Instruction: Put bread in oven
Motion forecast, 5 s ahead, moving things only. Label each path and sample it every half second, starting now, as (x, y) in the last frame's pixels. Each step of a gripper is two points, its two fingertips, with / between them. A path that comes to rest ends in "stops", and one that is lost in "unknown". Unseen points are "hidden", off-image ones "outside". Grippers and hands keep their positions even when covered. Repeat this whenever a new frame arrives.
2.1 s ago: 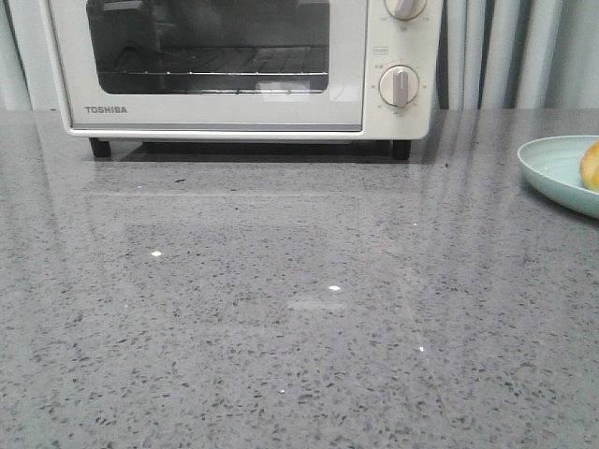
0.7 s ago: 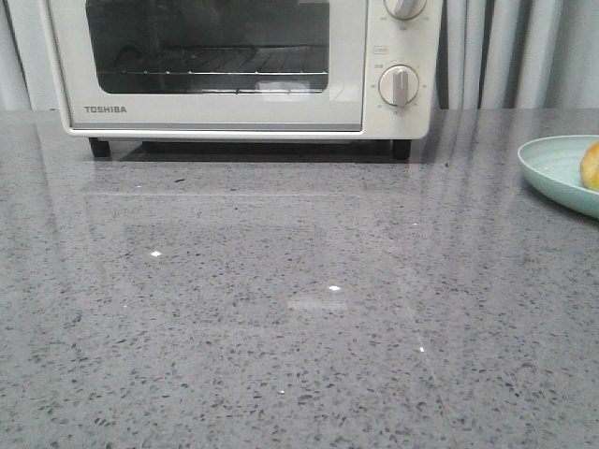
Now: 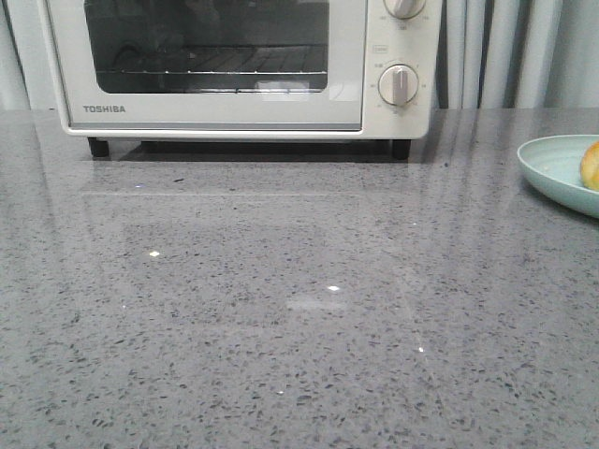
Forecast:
oven door with glass window: (210, 62) (210, 62) (210, 62) (210, 62) (210, 62) (209, 62) (201, 106) (190, 168) stops

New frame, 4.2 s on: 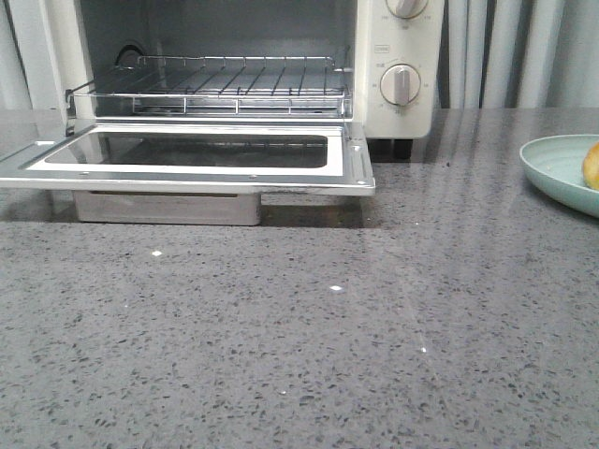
golden striped bread roll: (592, 166) (592, 166) (592, 166) (592, 166) hidden hidden hidden (239, 26) (216, 44) (223, 43) (233, 53)
black robot gripper: outside outside outside (575, 102)/(596, 94) outside outside outside outside (188, 29)/(210, 21) (198, 30)/(218, 21) (196, 37)/(223, 19)

